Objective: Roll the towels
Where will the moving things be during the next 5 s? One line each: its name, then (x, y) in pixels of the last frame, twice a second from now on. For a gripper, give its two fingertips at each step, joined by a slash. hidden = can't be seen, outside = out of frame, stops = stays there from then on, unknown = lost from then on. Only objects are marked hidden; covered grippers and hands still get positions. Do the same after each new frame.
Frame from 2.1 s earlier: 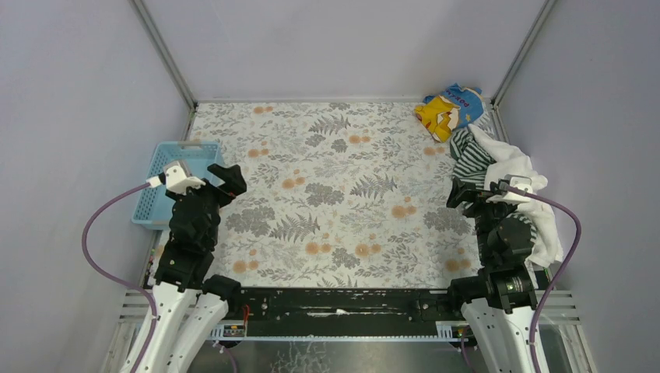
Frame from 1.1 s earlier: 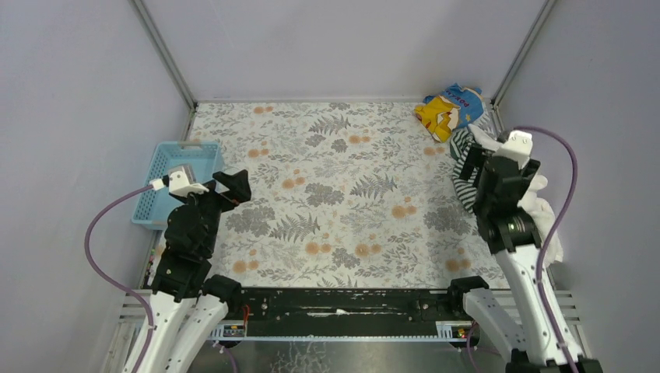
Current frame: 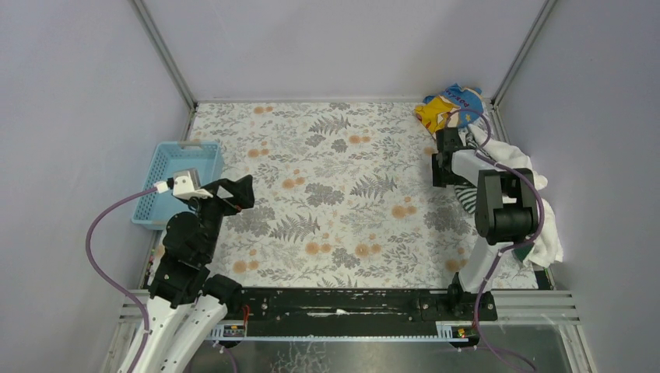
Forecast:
green and white striped towel: (488, 188) (488, 188) (489, 171) (467, 147) (401, 138) (365, 169) (329, 200) (330, 199) (330, 199) (330, 197) (342, 188)
robot's left gripper: (220, 181)/(251, 175) (220, 181)/(252, 175) (220, 181)/(252, 175) (222, 181)/(254, 175) (229, 178)/(261, 172) (240, 182)/(271, 174) (269, 198)/(297, 189) (273, 199)/(299, 187) (275, 201)/(300, 190) (271, 191)/(297, 179) (267, 181)/(293, 170)
robot's right gripper: (447, 185)/(473, 184) (474, 183)/(479, 183) (518, 131)/(518, 131) (519, 79)/(519, 79) (388, 95)/(389, 94) (346, 165)/(364, 157) (365, 186)/(387, 177) (379, 166)/(401, 162) (372, 159)/(387, 157) (375, 154)/(375, 154) (406, 131)/(406, 131)

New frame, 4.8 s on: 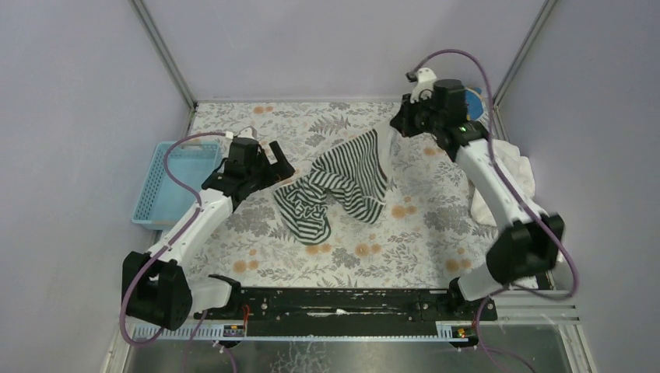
green and white striped towel: (335, 184) (348, 192) (347, 191) (347, 184) (343, 176) (342, 184) (342, 184) (342, 185) (340, 197) stops
robot's left gripper: (266, 181)/(293, 169) (275, 189)/(300, 178) (279, 198)/(300, 190) (282, 164)/(283, 164) (247, 135)/(249, 134) (239, 198)/(254, 185) (260, 182)/(280, 170) (288, 191)/(305, 183) (295, 217)/(316, 209) (266, 229)/(286, 211) (256, 249)/(271, 226)
robot's right gripper: (392, 123)/(392, 123) (414, 178)/(414, 178) (418, 175)/(418, 175) (426, 162)/(426, 162) (446, 117)/(446, 117) (437, 156)/(452, 159) (415, 174)/(442, 177) (411, 182)/(438, 184) (402, 186)/(428, 188) (402, 191)/(428, 192) (400, 193)/(425, 195)

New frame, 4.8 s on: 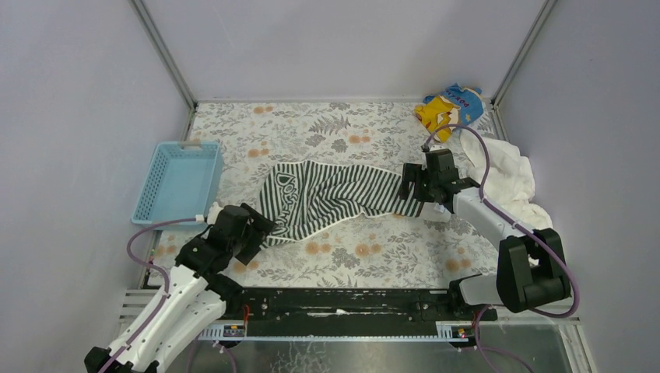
robot's left gripper: (259, 247)/(275, 224) (252, 248)/(264, 228) (254, 234)/(255, 231) (246, 214)/(247, 213) (244, 207)/(245, 207) (244, 207)/(244, 206) (243, 206)/(244, 205) (240, 202)/(241, 201) stops
robot's right gripper: (401, 193)/(426, 195) (399, 194)/(424, 196) (400, 193)/(425, 195) (420, 193)/(447, 198) (437, 204)/(458, 212) (435, 209)/(449, 215) (440, 179)/(441, 179) (418, 143)/(435, 148) (438, 171)/(460, 179) (442, 189)/(456, 195) (441, 193)/(451, 198)

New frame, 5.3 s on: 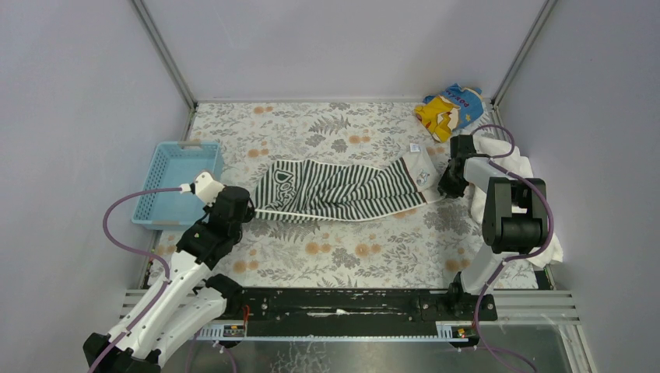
green and white striped towel: (349, 189) (348, 180) (345, 158) (343, 162) (350, 196) (352, 205) (354, 193) (353, 191) (353, 199) (353, 206) (353, 209)
robot's left gripper: (240, 201)/(240, 200) (234, 184)/(235, 184) (206, 125)/(207, 124) (171, 131)/(171, 130) (219, 148)/(219, 147) (244, 160)/(245, 160) (246, 147)/(246, 147) (242, 137)/(243, 136) (240, 156)/(241, 155) (235, 177)/(235, 176) (236, 206)/(236, 205)
robot's right gripper: (444, 194)/(447, 196) (454, 176)/(455, 176) (490, 112)/(490, 112) (515, 120)/(516, 120) (480, 145)/(481, 146) (450, 158)/(451, 158) (451, 138)/(451, 138) (453, 145)/(453, 145) (459, 154)/(459, 154) (467, 171)/(467, 171) (472, 191)/(472, 191)

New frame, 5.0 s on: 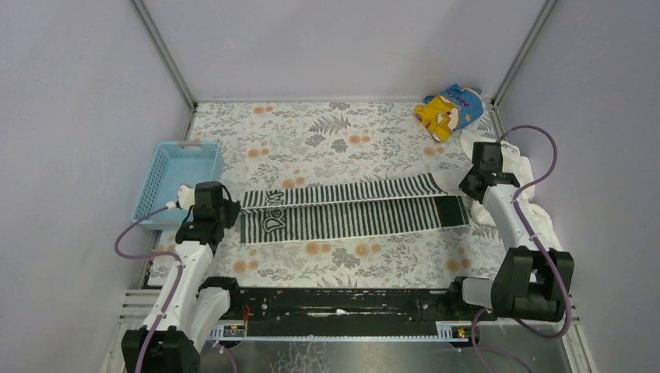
robot's left gripper: (236, 205)/(236, 205) (237, 222)/(237, 221) (242, 237)/(242, 236) (243, 238)/(243, 236) (237, 236)/(240, 225) (241, 218)/(250, 204) (255, 199)/(259, 194) (253, 196)/(255, 192) (250, 182)/(256, 175) (258, 202)/(264, 195) (253, 203)/(258, 197)
robot's right gripper: (471, 190)/(471, 190) (470, 212)/(470, 212) (468, 218)/(468, 218) (467, 218)/(468, 220) (466, 214)/(475, 222) (449, 191)/(469, 205) (437, 177)/(456, 188) (441, 173)/(459, 186) (444, 159)/(462, 172) (436, 168)/(449, 177) (438, 166)/(447, 175)

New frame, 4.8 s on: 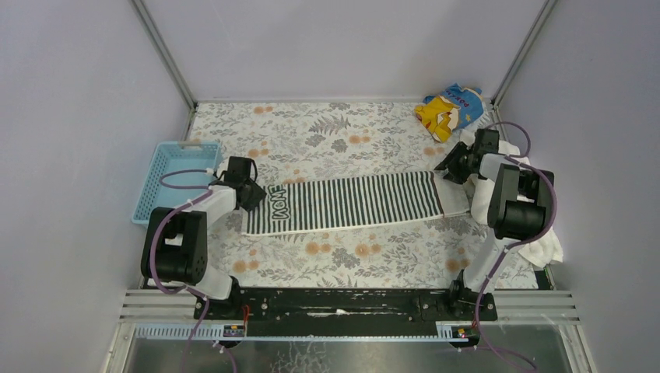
robot's left gripper: (255, 202)/(261, 196) (254, 202)/(259, 195) (255, 200)/(260, 194) (252, 200)/(257, 193) (245, 196)/(252, 187) (252, 195)/(262, 184) (247, 198)/(263, 181) (228, 174)/(256, 159) (223, 182)/(252, 169) stops
robot's right gripper: (437, 168)/(445, 176) (442, 162)/(452, 173) (435, 155)/(442, 165) (440, 154)/(447, 166) (446, 149)/(456, 163) (446, 178)/(458, 192) (456, 186)/(472, 201) (455, 184)/(472, 194) (448, 182)/(467, 186) (445, 189)/(460, 191) (455, 190)/(455, 190)

